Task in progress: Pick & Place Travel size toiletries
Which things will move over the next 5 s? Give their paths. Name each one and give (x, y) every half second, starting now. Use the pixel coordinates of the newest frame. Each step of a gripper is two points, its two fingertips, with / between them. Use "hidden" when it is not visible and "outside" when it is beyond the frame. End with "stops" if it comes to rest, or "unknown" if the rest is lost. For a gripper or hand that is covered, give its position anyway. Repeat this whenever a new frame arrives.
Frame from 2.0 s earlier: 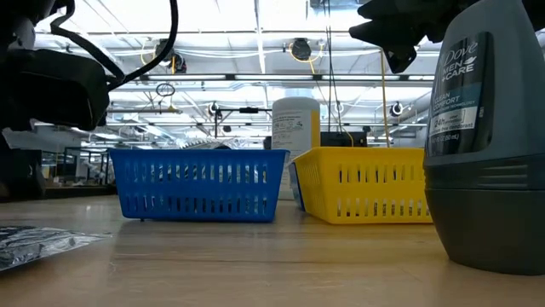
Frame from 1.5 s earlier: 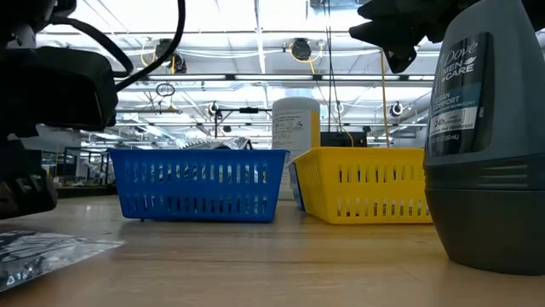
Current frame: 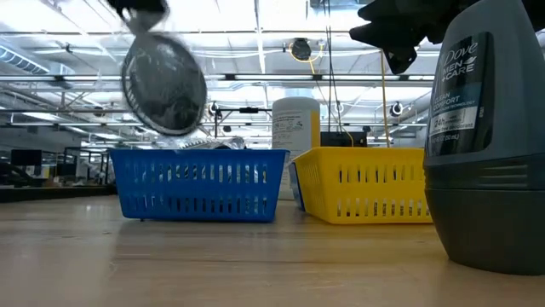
plastic-wrapped black eye mask: (163, 84) (188, 112) (194, 131) (192, 138) stops
robot's left gripper: (166, 8)/(166, 8) (179, 70)/(179, 70) (178, 94)/(178, 94) (189, 100)/(187, 96) (205, 82)/(202, 72) (213, 47)/(210, 26) (216, 21)/outside (221, 23)/outside (223, 28)/outside stops
robot's right gripper: (356, 22)/(350, 39) (357, 24)/(350, 41) (359, 31)/(352, 47) (363, 18)/(355, 36) outside/(370, 2) outside outside outside/(377, 28) outside/(378, 27) outside/(393, 42) (468, 17)/(383, 82)

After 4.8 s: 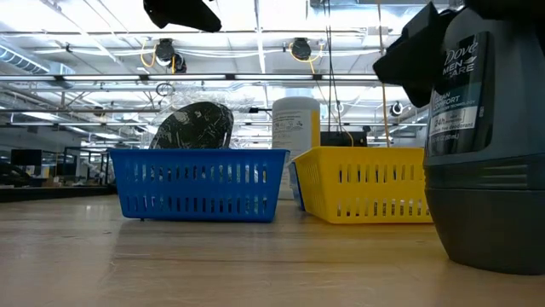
gray Dove roll-on deodorant: (493, 135) (489, 135) (474, 139) (428, 106) (381, 73) (341, 53) (327, 89) (323, 118) hidden hidden hidden
robot's left gripper: (223, 28)/outside (222, 29)/outside (222, 28)/outside (222, 28)/outside (222, 28)/outside (222, 28)/outside (223, 27)/outside (223, 28)/outside (224, 29)/outside (223, 41)/(224, 24) (153, 50)/(142, 29)
robot's right gripper: (467, 11)/(382, 79) (459, 81)/(378, 125) (439, 102)/(374, 136) (431, 91)/(373, 120) outside (306, 33)/(306, 48) (290, 96)/(296, 102) (296, 110)/(303, 115) (300, 113)/(307, 118) (315, 94)/(320, 100) (388, 69)/(387, 80)

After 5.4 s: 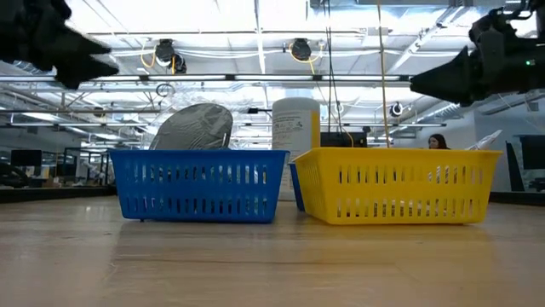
robot's left gripper: (121, 68)/(110, 49) (127, 90)/(117, 73) stops
robot's right gripper: (411, 101)/(410, 105) (426, 51)/(424, 58) (423, 76)/(420, 83) (423, 79)/(420, 88) stops

